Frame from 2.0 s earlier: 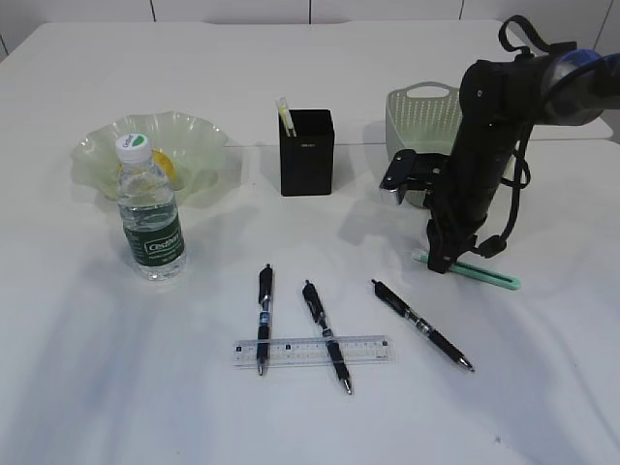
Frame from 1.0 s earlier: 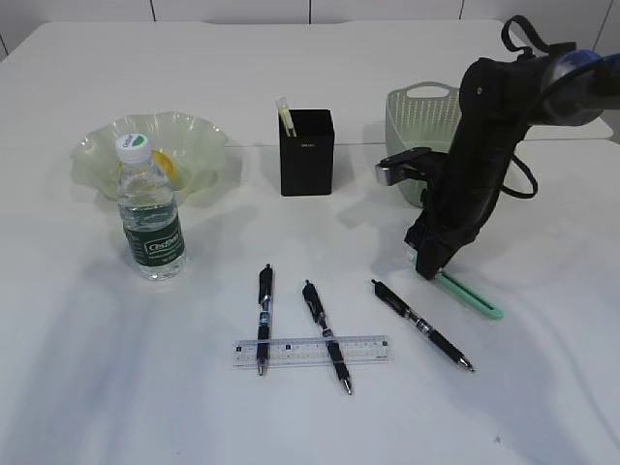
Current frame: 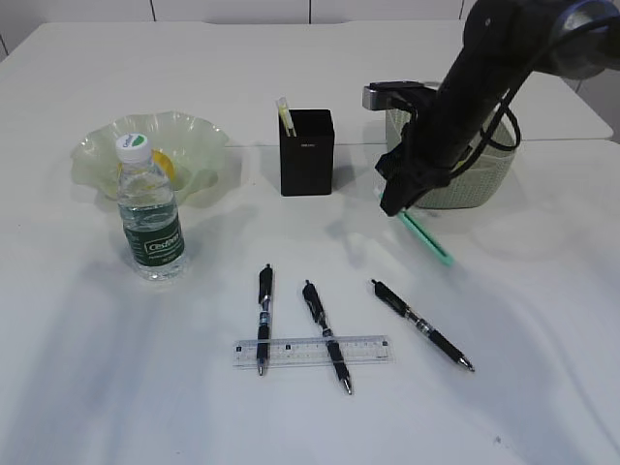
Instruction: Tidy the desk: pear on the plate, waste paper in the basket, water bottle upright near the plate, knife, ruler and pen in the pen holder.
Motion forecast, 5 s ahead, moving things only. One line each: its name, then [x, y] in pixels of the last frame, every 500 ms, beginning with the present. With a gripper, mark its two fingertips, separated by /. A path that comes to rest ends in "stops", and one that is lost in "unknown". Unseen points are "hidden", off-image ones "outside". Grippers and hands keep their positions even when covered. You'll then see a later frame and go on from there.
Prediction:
green utility knife: [415, 228] [385, 207] [359, 163] [335, 113] [316, 74] [314, 69] [307, 57] [300, 59] [300, 79] stops
robot's right gripper: [390, 209]/[397, 207] [366, 192]/[374, 190] [334, 140]/[342, 138] [310, 90]/[318, 88] [306, 40]/[315, 37] [307, 27]/[316, 24] [291, 34]/[300, 30] [290, 32]/[299, 27] [290, 60]/[298, 56] stops

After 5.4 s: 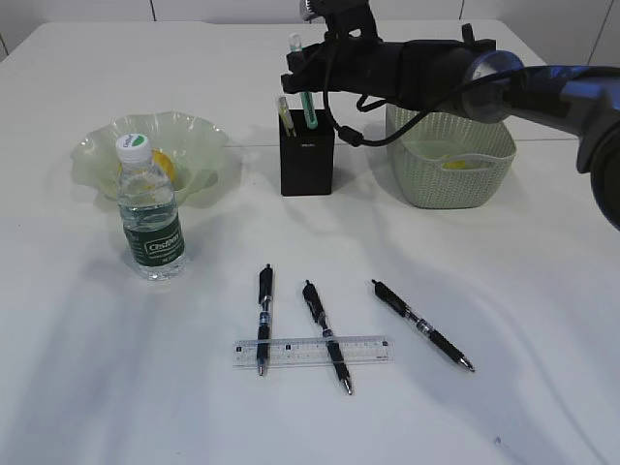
green utility knife: [303, 81] [304, 87] [304, 100] [302, 138] stops
robot's right gripper: [293, 62]/[302, 58] [293, 72]/[302, 69] [293, 73]/[303, 68] [294, 72]/[306, 68] [295, 72]/[308, 69] [297, 64]/[310, 64] [289, 69]/[302, 70] [286, 110]/[297, 110] [290, 111]/[301, 110] [319, 137]/[331, 134] [351, 145]/[363, 140]

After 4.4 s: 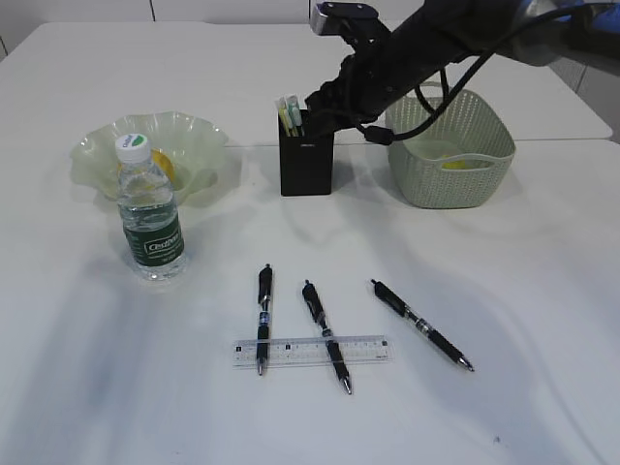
robot's right gripper: [312, 132]/[323, 129] [351, 143]/[363, 138] [342, 147]/[356, 144] [356, 162]/[370, 158] [365, 160]/[380, 155] [336, 194]/[349, 185] [358, 232]/[368, 221] [355, 226]/[365, 214] [338, 227]/[349, 216] [337, 216]/[344, 202] [365, 259]/[368, 244]

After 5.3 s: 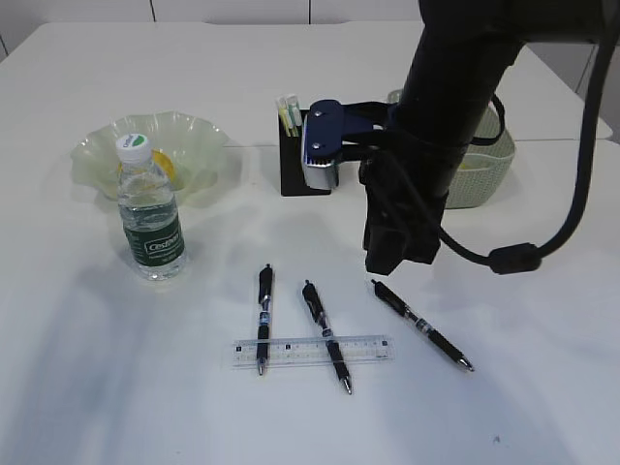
robot's right gripper: [376, 269]/[373, 252] [357, 288]/[350, 270] [328, 321]/[322, 303] [307, 317]/[302, 297] [306, 344]/[299, 305] [301, 356]/[295, 317] [295, 357]/[290, 318] [297, 367]/[293, 328] [297, 370]/[293, 332] stops

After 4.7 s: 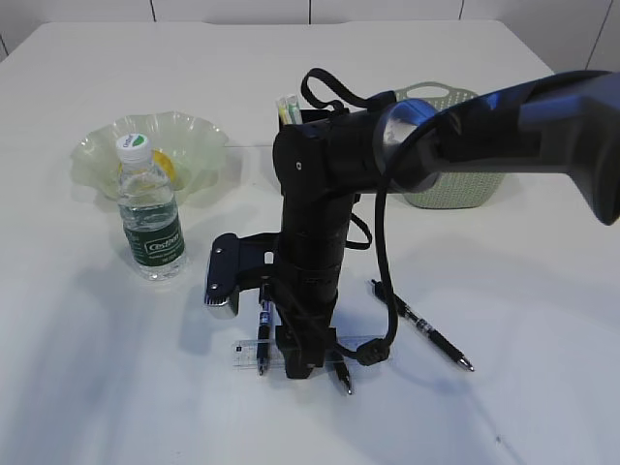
clear plastic ruler: [312, 351] [312, 349] [311, 348] [311, 347] [310, 348] [309, 349] [316, 348] [308, 334] [300, 317] [282, 276] [289, 261]
robot's right gripper: [297, 373]/[293, 334] [296, 370]/[292, 335] [294, 363]/[292, 340] [294, 363]/[293, 340] [291, 364]/[291, 341] [289, 365]/[291, 341] [296, 365]/[298, 342] [292, 352]/[293, 330] [283, 332]/[286, 310] [259, 287]/[264, 266] [263, 269]/[271, 249]

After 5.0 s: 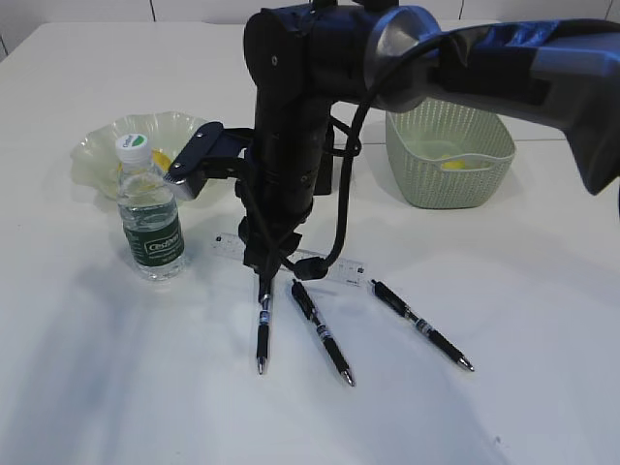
clear plastic ruler: [290, 260] [302, 252] [301, 244] [294, 224] [280, 187] [282, 156] [288, 144] [295, 123] [309, 91] [309, 61] [329, 41]
robot's right gripper: [265, 268]/[273, 248] [280, 259]/[290, 239] [279, 257]/[292, 239] [269, 223]/[285, 206] [255, 186]/[273, 170] [259, 154]/[279, 139] [270, 140]/[290, 126] [279, 121]/[299, 107] [295, 87]/[315, 75] [294, 54]/[314, 43] [313, 16]/[335, 9]

